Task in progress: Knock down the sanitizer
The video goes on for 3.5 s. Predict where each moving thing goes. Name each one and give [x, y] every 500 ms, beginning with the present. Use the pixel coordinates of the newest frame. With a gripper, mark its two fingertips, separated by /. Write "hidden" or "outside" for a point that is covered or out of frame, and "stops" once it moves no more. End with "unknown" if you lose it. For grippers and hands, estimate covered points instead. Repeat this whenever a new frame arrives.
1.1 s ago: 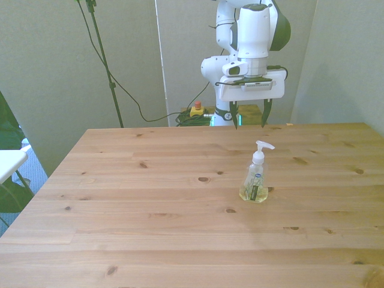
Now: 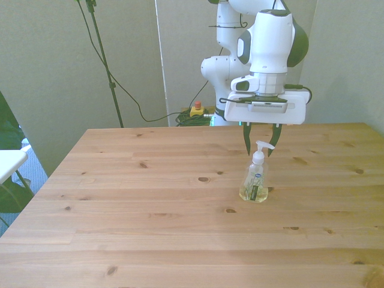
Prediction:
clear sanitizer pump bottle: [255, 179] [255, 179] [255, 180] [256, 200] [256, 221] [257, 233] stops
robot gripper: [249, 156]/[268, 157] [253, 163]/[263, 165] [255, 170]/[258, 170] [253, 185]/[255, 185] [250, 199]/[252, 199] [248, 201]/[253, 201] [246, 184]/[257, 185] [244, 166]/[262, 168]

